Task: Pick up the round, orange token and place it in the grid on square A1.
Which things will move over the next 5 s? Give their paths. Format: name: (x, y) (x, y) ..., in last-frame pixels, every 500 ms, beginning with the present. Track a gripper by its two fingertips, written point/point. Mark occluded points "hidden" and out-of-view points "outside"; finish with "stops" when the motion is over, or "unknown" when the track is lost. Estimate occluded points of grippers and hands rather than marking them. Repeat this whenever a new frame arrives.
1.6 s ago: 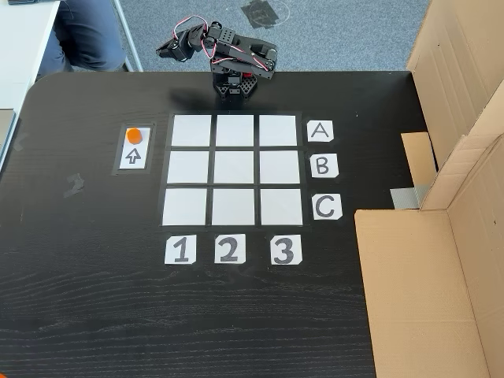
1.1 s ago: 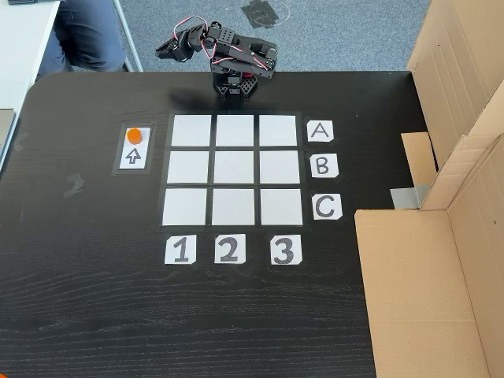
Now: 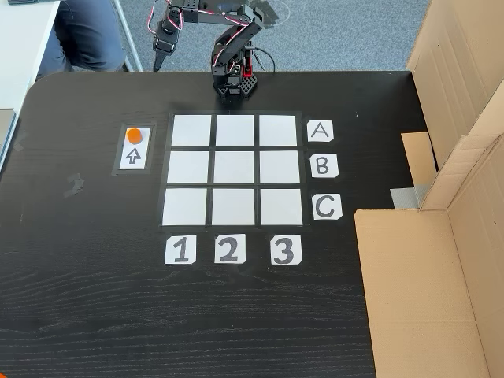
gripper: (157, 60)/(155, 70) (150, 73)/(149, 91) (139, 88)/(139, 106) (127, 103)/(127, 120) (128, 116)/(131, 134) (131, 124)/(135, 142) (134, 128)/(139, 146) (136, 129)/(140, 147) (130, 129)/(133, 145) (131, 130)/(134, 145) (132, 131)/(134, 140)

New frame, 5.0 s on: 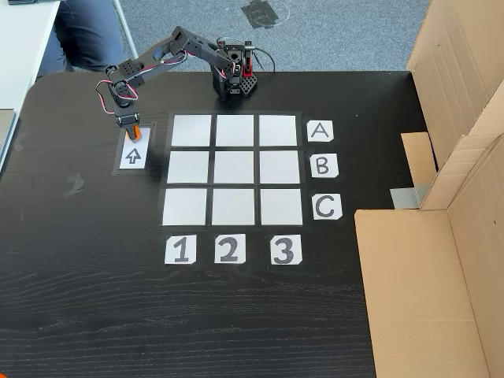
round orange token: (134, 133) (126, 123) (125, 111) (146, 90) (178, 95) (188, 108) (187, 120) (189, 124) stops
gripper: (132, 131)/(134, 140) (130, 129)/(132, 137) (119, 107)/(120, 115) (144, 88)/(145, 95) (176, 94)/(179, 101) (186, 106)/(190, 113) (185, 119)/(190, 125) (187, 123)/(192, 130) (187, 124)/(192, 131) (187, 125)/(195, 135) (177, 123)/(187, 138)

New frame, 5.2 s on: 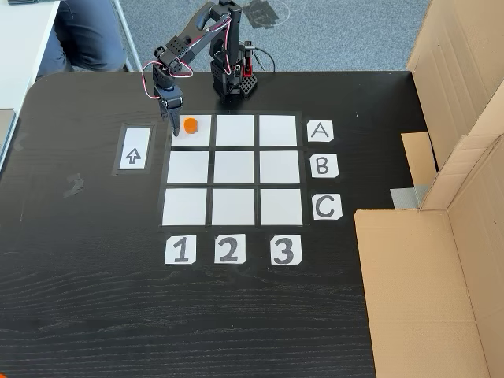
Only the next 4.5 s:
gripper: (165, 121)/(175, 136) (157, 94)/(165, 108) (145, 37)/(145, 50) (161, 10)/(156, 19) (169, 23)/(166, 30) (171, 47)/(168, 51) (171, 62)/(170, 64) stops

